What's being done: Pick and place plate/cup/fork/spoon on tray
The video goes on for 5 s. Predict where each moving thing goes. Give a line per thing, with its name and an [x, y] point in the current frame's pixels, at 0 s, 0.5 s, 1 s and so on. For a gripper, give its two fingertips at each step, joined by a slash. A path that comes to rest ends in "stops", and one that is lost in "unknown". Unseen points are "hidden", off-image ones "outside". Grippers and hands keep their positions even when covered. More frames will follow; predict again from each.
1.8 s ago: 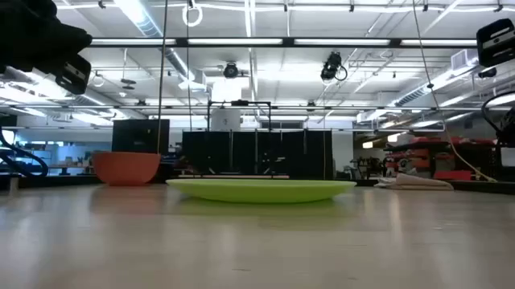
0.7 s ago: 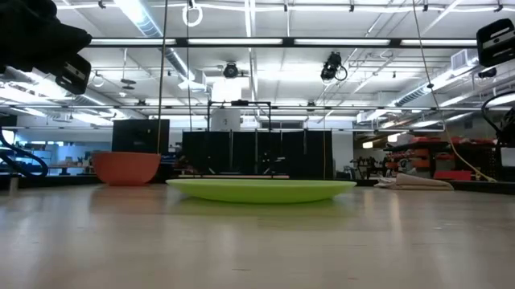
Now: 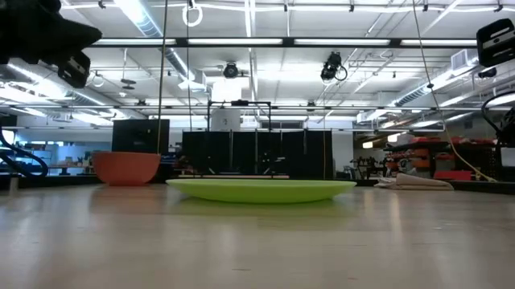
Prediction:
red bowl: [126, 168] [126, 168] [126, 168] [126, 168] [126, 168] [126, 168] [126, 168] [132, 162] [139, 154] [180, 109] [231, 78]
robot's left gripper: [101, 32]/[101, 32] [119, 30]/[119, 30] [118, 45]/[118, 45] [117, 87]/[117, 87] [142, 116]/[143, 116] [136, 145]/[145, 145] [140, 156]/[150, 157] [145, 172]/[151, 173] [154, 162]/[155, 162] [208, 102]/[208, 102] [244, 56]/[244, 56]

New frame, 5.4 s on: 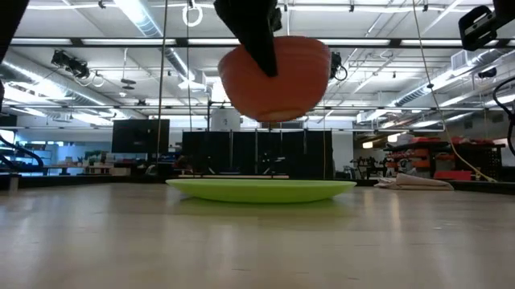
red bowl: [274, 79] [269, 118] [263, 139] [256, 148] [249, 157] stops
robot's left gripper: [272, 73]/[272, 72] [264, 99]/[264, 99] [253, 153]/[253, 154] [252, 159]/[251, 160] [252, 159]/[249, 161] [258, 123]/[258, 122] [188, 88]/[189, 87] [74, 53]/[77, 50] outside outside outside

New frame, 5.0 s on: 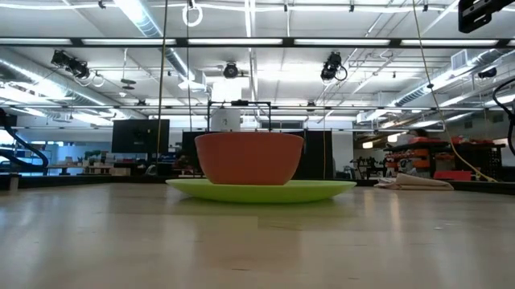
wooden spoon: hidden hidden hidden hidden hidden hidden hidden [4, 184] [42, 134] [96, 80] [157, 97]
robot's left gripper: outside outside outside outside outside outside outside outside outside [109, 79]/[109, 79] [194, 104]/[195, 104]

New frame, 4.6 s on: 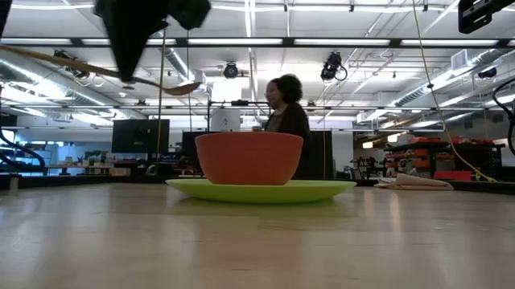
wooden spoon: [103, 72] [166, 101] [195, 118] [196, 121] [198, 120] [200, 127] [204, 136] stops
robot's left gripper: [124, 80]/[125, 80] [199, 107]/[199, 107] [209, 121]/[210, 120] [211, 125]/[213, 124] [211, 125]/[213, 123] [212, 126]/[215, 124] [213, 128]/[219, 125] [222, 87]/[222, 87] [209, 25]/[210, 25] [174, 14]/[175, 14] [164, 12]/[164, 12]
robot's right gripper: outside outside outside outside outside outside outside outside [480, 2]/[480, 2] outside outside

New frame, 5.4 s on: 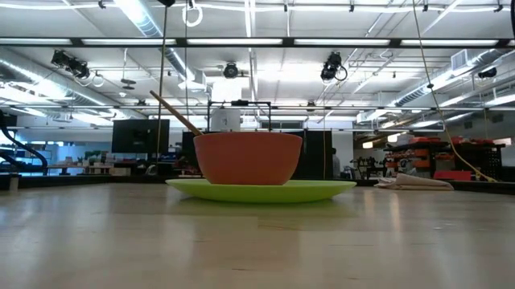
silver fork: hidden hidden hidden hidden hidden hidden hidden hidden hidden [503, 170] [457, 165]
robot's right gripper: outside outside outside outside outside outside outside outside outside outside [443, 153]/[444, 153]

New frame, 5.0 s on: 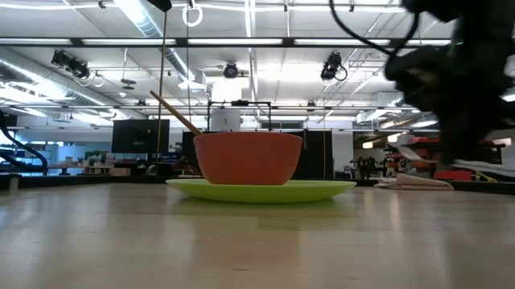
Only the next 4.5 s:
silver fork: [462, 164] [393, 175] [385, 193] stops
robot's left gripper: [169, 10]/[169, 10] [169, 10]/[169, 10] [169, 11]/[169, 10] [167, 12]/[168, 11] [162, 8]/[163, 8] outside outside outside outside outside
robot's right gripper: [453, 154]/[455, 154] [386, 162]/[387, 163] [378, 184]/[380, 185] [373, 182]/[382, 186] [364, 145]/[366, 146] [369, 62]/[370, 63] outside outside outside outside

